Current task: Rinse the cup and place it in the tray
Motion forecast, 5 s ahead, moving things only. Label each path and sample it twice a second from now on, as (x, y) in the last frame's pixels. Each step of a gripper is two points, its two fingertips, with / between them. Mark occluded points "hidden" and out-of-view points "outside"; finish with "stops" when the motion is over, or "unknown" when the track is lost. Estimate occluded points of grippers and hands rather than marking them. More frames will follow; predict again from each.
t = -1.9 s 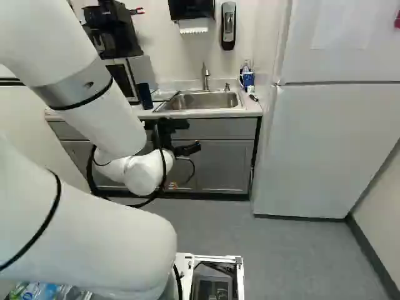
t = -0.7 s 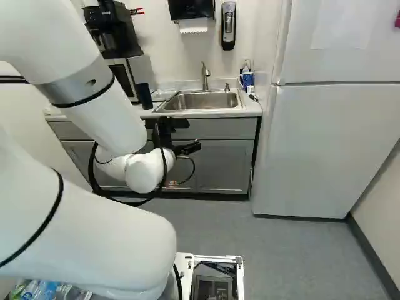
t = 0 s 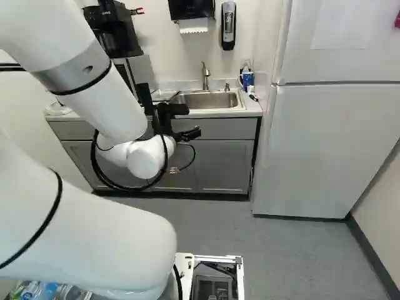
black two-finger gripper: (165, 131)/(198, 129) (165, 122)/(198, 120) (165, 113)/(198, 110) (165, 104)/(198, 102) (165, 96)/(198, 94) (164, 91)/(198, 88) (164, 84)/(198, 82) (164, 78)/(198, 76) (164, 71)/(198, 70) (164, 65)/(198, 64) (163, 59)/(198, 59)

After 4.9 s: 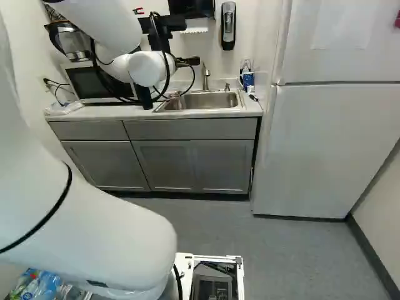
dark blue cup: (144, 96) (144, 96) (144, 96) (144, 96) (144, 96) (144, 96) (143, 97) (140, 99) (135, 101) (125, 104) (116, 107)
metal faucet handle: (204, 66) (204, 66) (204, 66) (204, 66) (204, 66) (204, 66) (204, 66) (203, 67) (200, 68) (195, 69) (190, 70)
black two-finger gripper: (163, 61)/(198, 60) (162, 54)/(198, 54) (162, 48)/(197, 47) (162, 45)/(197, 45) (161, 43)/(196, 42) stops

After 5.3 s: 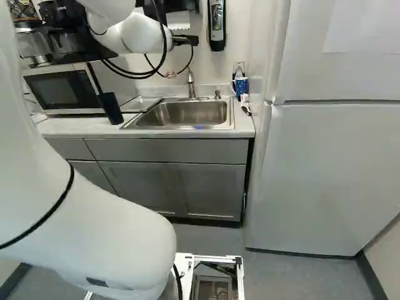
metal faucet handle: (189, 71) (194, 71) (199, 71) (204, 71) (210, 72) stops
black two-finger gripper: (161, 41)/(196, 41) (161, 41)/(196, 41) (161, 41)/(196, 41) (161, 41)/(196, 41) (161, 41)/(196, 41) (161, 41)/(196, 41) (162, 42)/(196, 42) (163, 48)/(197, 46) (167, 56)/(199, 54) (172, 65)/(202, 63) (176, 73)/(206, 71)

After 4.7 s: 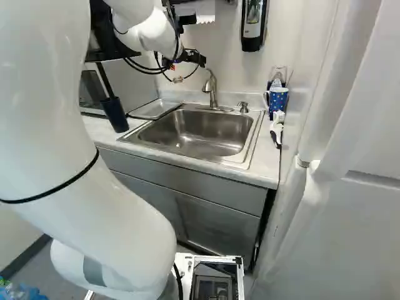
black two-finger gripper: (174, 69)/(204, 67) (178, 76)/(207, 73) (182, 79)/(211, 76) (185, 76)/(212, 73) (185, 72)/(212, 68) (184, 70)/(212, 67) (184, 71)/(213, 68) (184, 72)/(214, 70) (184, 74)/(215, 72) (186, 84)/(218, 82) (184, 100)/(217, 101)

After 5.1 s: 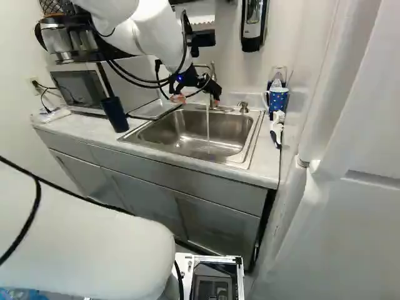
black two-finger gripper: (184, 104)/(216, 105) (182, 106)/(214, 107) (173, 105)/(205, 105) (163, 105)/(194, 103) (151, 107)/(183, 105) (139, 109)/(173, 107) (128, 111)/(162, 108) (117, 113)/(151, 108) (107, 116)/(142, 110) (103, 118)/(138, 112) (101, 119)/(135, 112)

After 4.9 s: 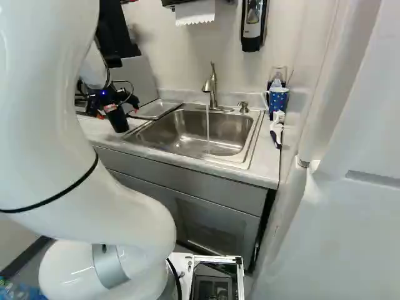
black two-finger gripper: (102, 119)/(136, 112) (99, 119)/(133, 111) (96, 119)/(130, 110) (94, 117)/(130, 107) (93, 114)/(129, 105) (93, 112)/(128, 103) (95, 113)/(129, 103) (98, 114)/(131, 105) (101, 116)/(130, 108) (106, 114)/(124, 110) (109, 111)/(127, 106)

